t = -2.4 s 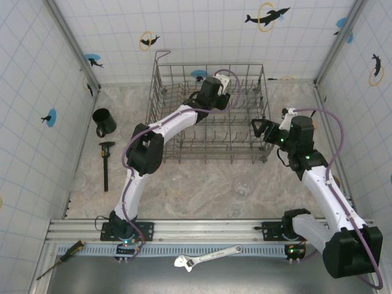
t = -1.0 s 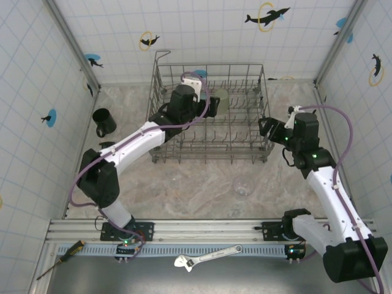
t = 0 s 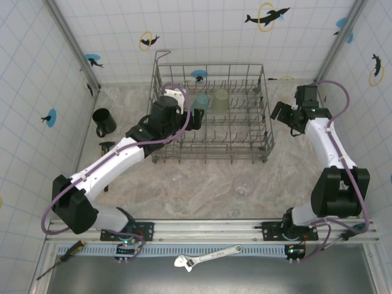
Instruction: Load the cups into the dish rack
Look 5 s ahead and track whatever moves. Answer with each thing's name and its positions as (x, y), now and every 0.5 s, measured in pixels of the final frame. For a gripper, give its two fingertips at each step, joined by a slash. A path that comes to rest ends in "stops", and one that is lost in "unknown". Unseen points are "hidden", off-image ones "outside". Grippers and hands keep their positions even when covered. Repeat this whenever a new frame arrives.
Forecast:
clear plastic cup: (293, 112) (293, 112) (293, 112) (293, 112) (293, 112) (294, 110) (294, 104) (282, 98) (253, 94) (238, 97) (224, 97)
robot's left gripper: (181, 108)/(203, 111) (178, 111)/(200, 114) (177, 114)/(199, 118) (177, 115)/(199, 117) (176, 117)/(198, 119) (174, 118)/(196, 120) (173, 115)/(195, 117) (177, 112)/(200, 113) (177, 107)/(199, 105) (179, 106)/(198, 100) (185, 100)/(201, 90)
robot's right gripper: (273, 113)/(294, 123) (282, 105)/(300, 115) (285, 110)/(299, 118) (287, 111)/(295, 116) (288, 117)/(290, 118) (289, 116)/(290, 117) (293, 103)/(294, 104) (286, 95)/(287, 95) (261, 99)/(261, 100) (242, 100)/(243, 101) (232, 101)/(233, 101)

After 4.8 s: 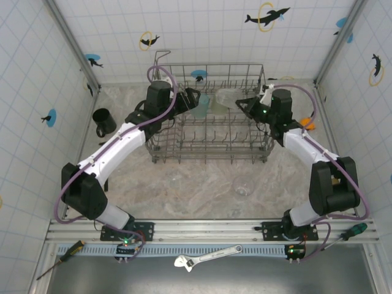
clear plastic cup: (229, 98) (217, 97) (215, 96) (213, 96) (212, 96) (212, 98) (208, 102) (201, 104) (195, 106) (190, 108) (188, 110)
robot's left gripper: (182, 102)/(199, 94) (191, 102)/(204, 90) (195, 99)/(205, 85) (200, 99)/(208, 84) (202, 97)/(206, 86) (202, 98)/(204, 89) (197, 100)/(202, 92) (189, 96)/(197, 91) (181, 95)/(192, 92) (177, 94)/(189, 93) (180, 98)/(192, 99)
robot's right gripper: (236, 102)/(237, 102) (225, 101)/(225, 101) (219, 98)/(220, 99) (217, 98)/(217, 99) (215, 100)/(215, 100) (214, 101)/(214, 103) (214, 103)/(217, 108) (221, 107)/(230, 112) (227, 117)/(242, 122) (228, 119)/(244, 124) (228, 122)/(244, 126)

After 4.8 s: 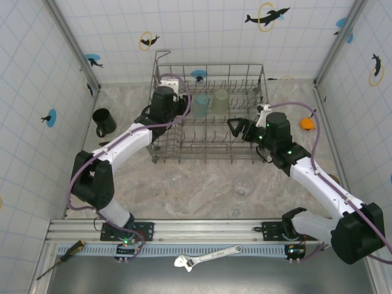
clear plastic cup: (187, 108) (189, 112) (190, 114) (190, 116) stops
robot's left gripper: (178, 97)/(190, 97) (180, 100)/(192, 101) (182, 105)/(194, 106) (183, 106)/(194, 108) (184, 108)/(195, 110) (182, 109)/(198, 111) (180, 108)/(200, 110) (179, 100)/(200, 102) (185, 102)/(205, 105) (185, 110)/(204, 114) (189, 113)/(208, 118)
robot's right gripper: (228, 121)/(245, 125) (228, 122)/(245, 126) (228, 122)/(245, 126) (228, 122)/(245, 125) (227, 122)/(244, 126) (227, 121)/(245, 125) (229, 120)/(247, 124) (240, 117)/(261, 122) (275, 124)/(296, 137) (295, 142)/(316, 157) (306, 160)/(326, 176)

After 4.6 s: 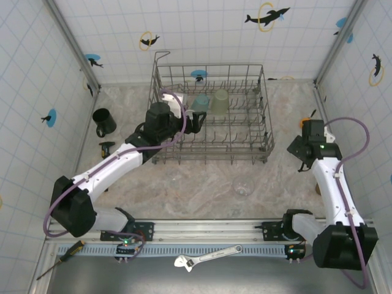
amber plastic cup: (328, 186) (328, 186) (328, 186) (327, 185) (325, 184) (321, 165) (312, 140) (302, 120) (285, 105) (267, 99) (253, 95)
robot's left gripper: (186, 110)/(205, 114) (189, 113)/(208, 118) (188, 113)/(207, 119) (188, 113)/(207, 119) (188, 113)/(208, 120) (187, 115)/(207, 121) (187, 115)/(207, 121) (186, 111)/(207, 117) (189, 107)/(210, 109) (195, 98)/(214, 96) (201, 96)/(216, 88)
robot's right gripper: (297, 147)/(318, 162) (307, 162)/(327, 179) (310, 167)/(326, 182) (313, 171)/(324, 180) (317, 175)/(318, 176) (313, 156)/(314, 157) (302, 136)/(303, 137) (297, 113)/(297, 114) (281, 99)/(282, 99) (264, 94)/(264, 95) (251, 93)/(251, 93)

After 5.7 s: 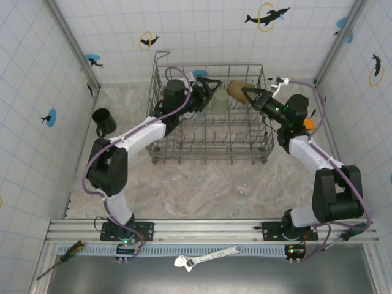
amber plastic cup: (241, 92) (235, 91) (232, 93) (233, 93) (233, 93) (232, 93) (234, 89) (239, 85) (244, 89) (240, 95) (242, 96)
robot's left gripper: (212, 96)/(220, 83) (217, 95)/(222, 80) (223, 95)/(226, 80) (224, 90)/(225, 82) (225, 91)/(227, 81) (229, 93)/(231, 83) (231, 93)/(233, 84) (232, 80)/(239, 73) (236, 84)/(247, 82) (234, 88)/(245, 88) (236, 87)/(248, 88)
robot's right gripper: (243, 88)/(243, 88) (238, 88)/(238, 88) (234, 90)/(234, 90) (234, 90)/(234, 90) (234, 90)/(234, 90) (234, 89)/(234, 90) (235, 89)/(236, 93) (257, 91)/(264, 97) (266, 106)/(281, 113) (267, 112)/(283, 119) (266, 114)/(282, 121)

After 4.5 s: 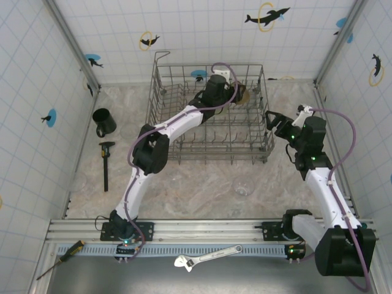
amber plastic cup: (240, 95) (242, 96) (243, 98) (242, 102) stops
robot's left gripper: (234, 88)/(245, 88) (236, 87)/(248, 88) (239, 89)/(251, 92) (236, 87)/(254, 93) (234, 88)/(253, 93) (229, 75)/(250, 79) (206, 88)/(229, 89) (175, 93)/(198, 89) (140, 102)/(161, 93) (113, 116)/(132, 102) (99, 126)/(113, 109)
robot's right gripper: (267, 112)/(283, 119) (266, 114)/(282, 121) (266, 113)/(283, 120) (266, 113)/(282, 119) (267, 113)/(283, 120) (266, 118)/(281, 126) (266, 123)/(282, 132) (264, 126)/(281, 134) (263, 127)/(279, 135) stops

